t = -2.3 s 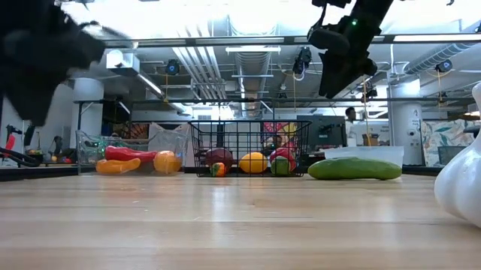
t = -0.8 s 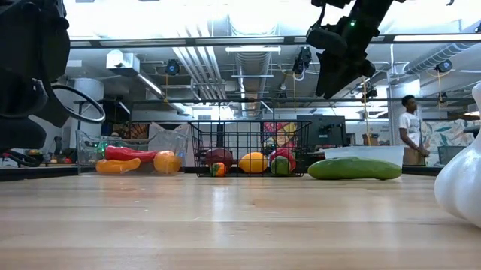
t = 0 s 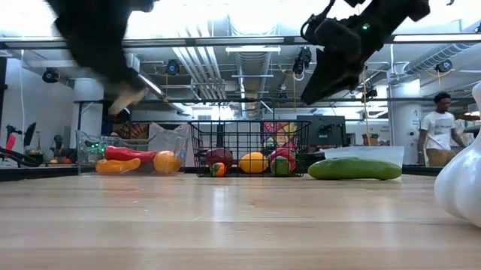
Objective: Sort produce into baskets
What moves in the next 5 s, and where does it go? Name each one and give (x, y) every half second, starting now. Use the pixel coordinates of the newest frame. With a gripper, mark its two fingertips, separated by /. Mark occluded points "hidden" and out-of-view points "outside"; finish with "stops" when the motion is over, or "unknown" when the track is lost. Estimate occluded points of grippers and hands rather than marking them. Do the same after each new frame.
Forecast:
small beige produce piece: (126, 98) (207, 2) hidden hidden hidden (231, 8) (263, 43) (295, 79) (320, 105) (341, 124) (358, 140)
robot's left gripper: (129, 101)/(131, 98) outside outside outside outside (238, 1)/outside (236, 13)/outside (197, 63)/(195, 33) (194, 65)/(192, 35) (196, 64)/(196, 35) (190, 71)/(192, 43)
robot's right gripper: (304, 100)/(307, 104) (292, 61)/(290, 69) (290, 18)/(284, 33) (258, 5)/(250, 32) outside/(225, 21) (228, 11)/(226, 21) (231, 26)/(231, 28) (292, 99)/(292, 99) (340, 121)/(340, 121) (360, 136)/(362, 134) (352, 135)/(358, 132)

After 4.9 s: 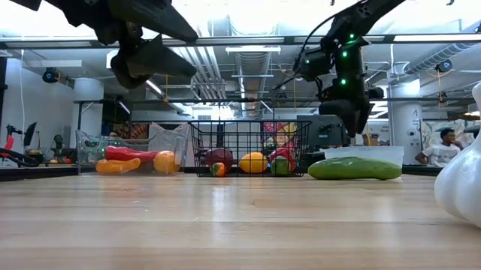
green cucumber: (355, 169) (355, 169) (355, 169) (355, 169) (355, 169) (356, 169) (346, 156) (318, 123) (279, 51) (234, 17) (191, 11)
robot's left gripper: (193, 69)/(193, 40) (151, 94)/(155, 83) (137, 99)/(140, 94) (107, 102)/(108, 99) (109, 90)/(112, 86) (117, 85)/(121, 80) (131, 73)/(136, 66) (136, 51)/(137, 40) outside outside (181, 9)/outside
robot's right gripper: (354, 137)/(360, 134) (342, 112)/(347, 111) (345, 113)/(341, 112) (344, 142)/(334, 138) (344, 164)/(336, 157) (343, 175)/(336, 168) (342, 175)/(338, 171) (310, 127)/(306, 132) (260, 5)/(253, 22) outside outside

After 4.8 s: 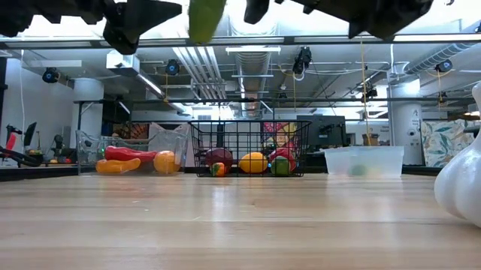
green cucumber: (207, 11) (175, 10) (176, 11) (174, 18) (166, 38) (148, 75) (137, 108) (137, 123) (137, 128) (134, 133) (132, 136)
robot's left gripper: (178, 5)/outside (192, 6)/outside (191, 2)/outside (187, 21)/(186, 4) (167, 49)/(173, 44) (134, 89)/(139, 92) (118, 113)/(122, 116) (121, 126)/(123, 131) (126, 124)/(123, 127) (120, 129)/(117, 133) (121, 131)/(117, 135)
robot's right gripper: outside outside outside outside outside/(236, 6) outside/(237, 19) (235, 1)/(238, 22) (237, 5)/(240, 25) (239, 8)/(241, 28) stops

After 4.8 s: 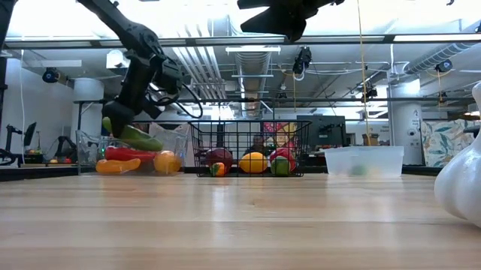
white garlic bulb: (466, 176) (466, 176) (466, 176) (466, 176) (466, 176) (466, 176) (466, 176) (466, 176) (466, 176) (470, 176) (395, 115)
robot's left gripper: (120, 130)/(116, 135) (123, 131)/(119, 136) (126, 128)/(122, 134) (146, 106)/(150, 107) (159, 79)/(161, 74) (150, 50)/(150, 42) (157, 43)/(159, 31) (162, 51)/(165, 41) (166, 54)/(169, 44) (168, 51)/(172, 40) (188, 47)/(184, 32)
robot's right gripper: (239, 8)/(241, 29) (239, 8)/(241, 28) (239, 8)/(241, 28) (245, 21)/(247, 41) (293, 22)/(282, 50) outside/(342, 22) outside/(434, 36) outside outside/(467, 127) outside/(479, 125) (393, 72)/(390, 74)

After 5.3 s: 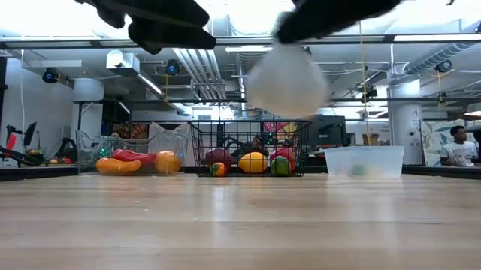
white garlic bulb: (287, 77) (229, 46) (228, 47) (219, 70) (209, 93) (199, 116) (177, 99) (157, 93) (142, 126) (142, 141) (141, 145)
robot's left gripper: (212, 40)/(204, 20) (221, 48)/(216, 28) (224, 48)/(220, 31) (222, 47)/(221, 43) (210, 67)/(209, 66) (188, 100)/(188, 100) (173, 89)/(173, 89) (155, 79)/(155, 79) (142, 119)/(142, 119) (143, 133)/(143, 133) (141, 136)/(141, 136)
robot's right gripper: (280, 41)/(279, 41) (220, 10)/(220, 11) (216, 12)/(215, 12) (218, 19)/(218, 20) (216, 47)/(216, 49) (219, 39)/(219, 43) (232, 11)/(231, 19) (233, 13)/(232, 21) (230, 21)/(230, 28) (230, 26)/(230, 32) (230, 25)/(230, 33)

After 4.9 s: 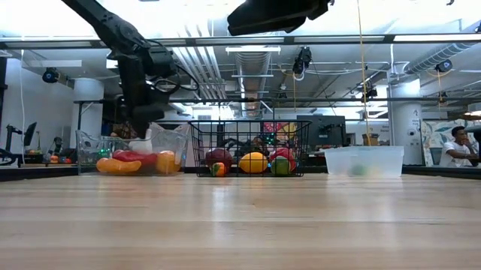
robot's left gripper: (141, 136)/(142, 137) (135, 128)/(136, 129) (147, 84)/(149, 83) (141, 34)/(142, 33) (144, 35)/(145, 35) (144, 34)/(145, 34) (145, 33)/(145, 33) stops
robot's right gripper: (230, 25)/(230, 32) (235, 17)/(235, 27) (271, 25)/(270, 38) (326, 34)/(324, 53) (468, 13)/(431, 46) outside outside outside outside outside outside

